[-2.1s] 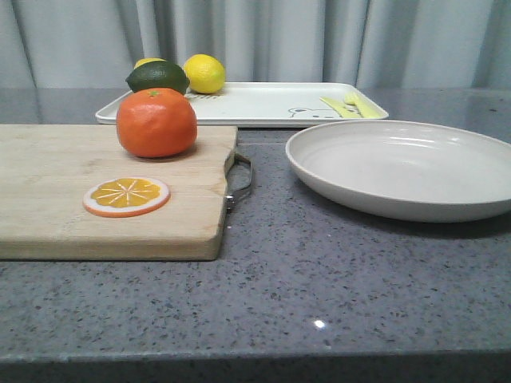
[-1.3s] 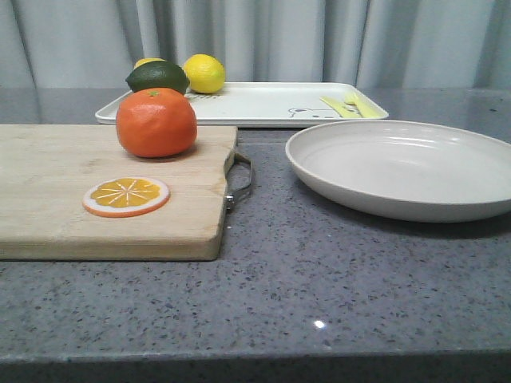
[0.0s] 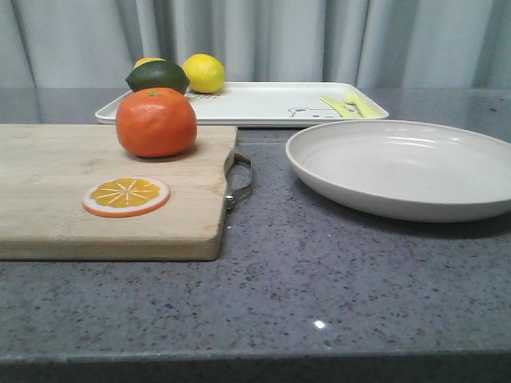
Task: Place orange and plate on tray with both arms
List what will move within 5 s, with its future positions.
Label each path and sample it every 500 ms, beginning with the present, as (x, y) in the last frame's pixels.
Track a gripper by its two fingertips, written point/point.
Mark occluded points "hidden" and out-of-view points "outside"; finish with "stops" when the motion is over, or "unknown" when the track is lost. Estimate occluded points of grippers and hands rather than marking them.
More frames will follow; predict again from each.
whole orange: (157, 123) (157, 123) (157, 123) (157, 123) (157, 123) (157, 123) (161, 119) (182, 98) (256, 75) (397, 114) (401, 130)
robot's left gripper: outside outside outside outside (60, 22)/(118, 9) (133, 75)/(187, 65) (141, 111)/(195, 100) (146, 121)/(191, 112) (243, 64)/(291, 44) (379, 120)/(440, 107) (377, 124)/(442, 111)

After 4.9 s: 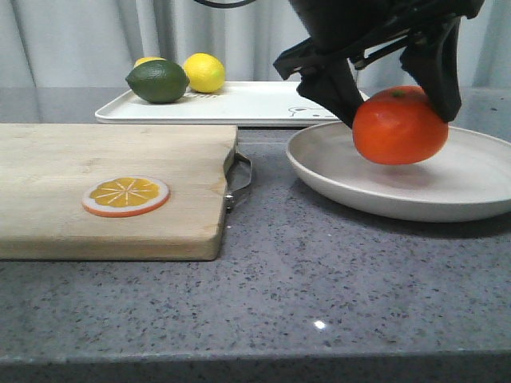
whole orange: (400, 125) (404, 146) (404, 146) (404, 146) (404, 146) (404, 146) (404, 146) (403, 145) (397, 141) (353, 94) (303, 53)
round white plate: (410, 170) (410, 170) (410, 170) (410, 170) (410, 170) (410, 170) (410, 170) (409, 169) (404, 165) (370, 113) (323, 68)
robot's left gripper: (378, 124)/(441, 111) (376, 124)/(443, 111) (378, 65)/(414, 54) (355, 9)/(355, 9) outside (35, 7)/(35, 7) (1, 5)/(1, 5) (3, 2)/(3, 2) outside outside outside
robot's right gripper: outside outside outside outside outside outside (509, 126)/outside (497, 158)/outside (505, 160)/outside (470, 97)/(474, 98) (402, 62)/(405, 63)

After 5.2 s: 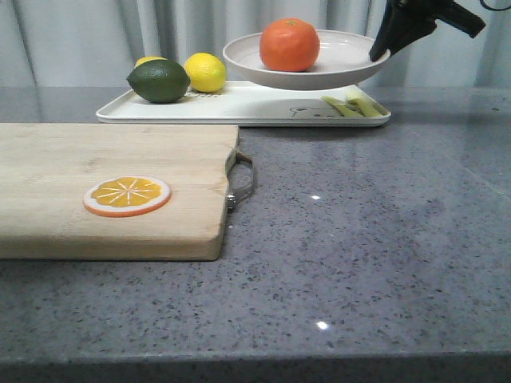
whole orange: (289, 46) (254, 59) (248, 73) (235, 88) stops
round white plate: (307, 60) (269, 71) (266, 83) (264, 97) stops
robot's left gripper: outside (36, 15)/(36, 15) (41, 13)/(41, 13) (41, 13)/(41, 13) (41, 12)/(41, 12) (41, 12)/(41, 12) (41, 12)/(41, 12) (41, 12)/(41, 12) outside outside outside
robot's right gripper: (382, 58)/(384, 59) (337, 76)/(339, 77) (334, 84)/(336, 85) (326, 80)/(342, 89) (343, 59)/(355, 65) (381, 6)/(381, 6) outside outside outside outside outside

